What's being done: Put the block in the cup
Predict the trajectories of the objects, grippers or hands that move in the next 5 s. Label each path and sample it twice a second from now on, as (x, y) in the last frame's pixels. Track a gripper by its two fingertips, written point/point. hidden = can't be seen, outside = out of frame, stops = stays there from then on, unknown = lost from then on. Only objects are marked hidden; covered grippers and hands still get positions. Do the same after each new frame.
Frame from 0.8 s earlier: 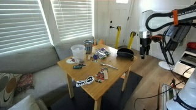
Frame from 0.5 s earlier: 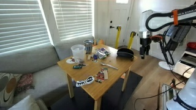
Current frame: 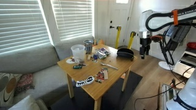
gripper: (147, 55)/(143, 59) (147, 55)/(143, 59) (147, 55)/(143, 59) (147, 55)/(143, 59) (139, 48)/(134, 52) (129, 47)/(125, 53) (125, 49)/(120, 55) (122, 66)/(112, 71) (122, 69)/(111, 74) (116, 66)/(104, 68) (112, 70)/(101, 72)

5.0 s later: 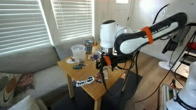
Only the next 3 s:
wooden block: (106, 75) (105, 74) (105, 71) (101, 55) (92, 38) hidden hidden
gripper: (112, 70)/(101, 72) (108, 73)/(102, 74) (106, 70)/(102, 70) (102, 60)/(98, 59) (94, 32)/(91, 32) (83, 26)/(79, 26) (79, 31)/(76, 31)

